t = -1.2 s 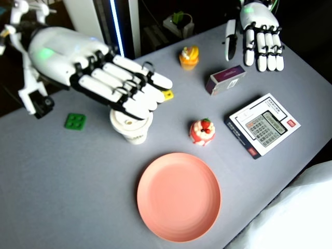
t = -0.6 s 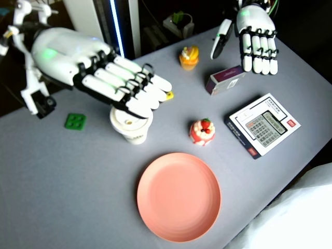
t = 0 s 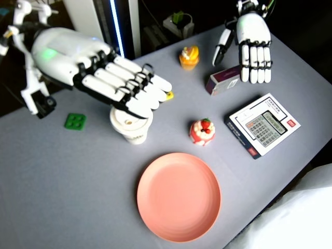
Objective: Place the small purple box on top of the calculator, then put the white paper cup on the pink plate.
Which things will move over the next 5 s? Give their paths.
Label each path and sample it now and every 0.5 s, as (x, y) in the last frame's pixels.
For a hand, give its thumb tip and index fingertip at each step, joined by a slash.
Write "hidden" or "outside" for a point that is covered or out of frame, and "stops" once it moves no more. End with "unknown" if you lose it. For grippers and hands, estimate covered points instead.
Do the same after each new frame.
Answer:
small purple box: (226, 80) (232, 79) (238, 78) (246, 80) (260, 98) (265, 109) stops
left robot hand: (131, 87)/(170, 88) (131, 87)/(169, 89) (131, 88)/(169, 90) (131, 89)/(169, 92) (133, 90)/(171, 92) (133, 91)/(172, 93) (134, 91)/(172, 91) (134, 91)/(170, 92) (136, 100)/(169, 109) (138, 106)/(164, 120) (140, 108)/(155, 125)
right robot hand: (215, 65)/(245, 80) (223, 66)/(247, 82) (231, 67)/(248, 83) (240, 73)/(253, 88) (252, 94)/(267, 106) (253, 105)/(275, 122) (248, 99)/(292, 118) (247, 80)/(303, 89) (248, 71)/(303, 71) (249, 70)/(303, 68) (249, 71)/(301, 70)

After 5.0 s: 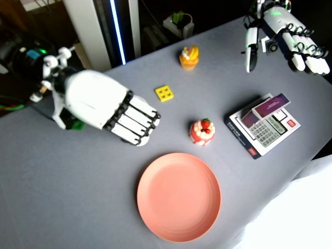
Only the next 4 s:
white paper cup with lid: (133, 122) (149, 134) (166, 148) (173, 157) (180, 167) (185, 174) stops
left robot hand: (140, 108)/(155, 125) (154, 119)/(174, 136) (171, 135)/(196, 155) (177, 140)/(207, 170) (182, 145)/(219, 185) (187, 147)/(229, 193) (190, 131)/(233, 171) (175, 106)/(227, 135) (143, 78)/(193, 80)
right robot hand: (249, 71)/(301, 70) (248, 70)/(298, 70) (244, 70)/(295, 70) (245, 70)/(293, 70) (245, 70)/(292, 70) (245, 70)/(291, 70) (246, 69)/(292, 68) (245, 68)/(293, 67) (245, 63)/(295, 59)

